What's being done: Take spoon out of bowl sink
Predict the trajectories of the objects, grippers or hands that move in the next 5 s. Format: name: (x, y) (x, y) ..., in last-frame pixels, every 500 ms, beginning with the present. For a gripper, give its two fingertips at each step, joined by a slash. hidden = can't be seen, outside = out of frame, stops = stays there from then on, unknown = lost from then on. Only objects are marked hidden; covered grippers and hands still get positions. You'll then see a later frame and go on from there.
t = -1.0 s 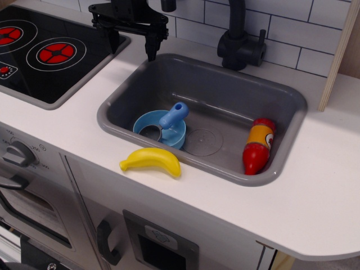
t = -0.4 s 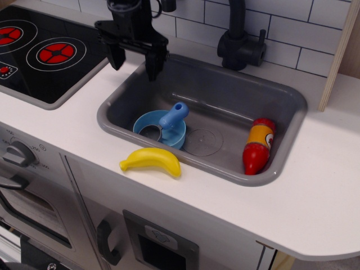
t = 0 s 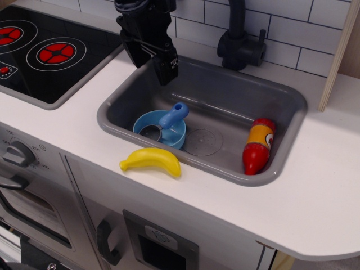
blue-handled gray spoon: (164, 123) (164, 123) (164, 123) (164, 122) (163, 122) (158, 102) (168, 86) (196, 99) (217, 117) (217, 121) (217, 121)
black robot gripper: (138, 67)/(164, 84) (159, 86)/(186, 107) (163, 102)/(188, 125) (166, 104)/(186, 122) (168, 106)/(184, 119) (163, 86)/(179, 95) (163, 69)/(185, 74) (182, 84)/(204, 84) (200, 105)/(220, 101) (191, 108)/(222, 104) (182, 106)/(218, 105)

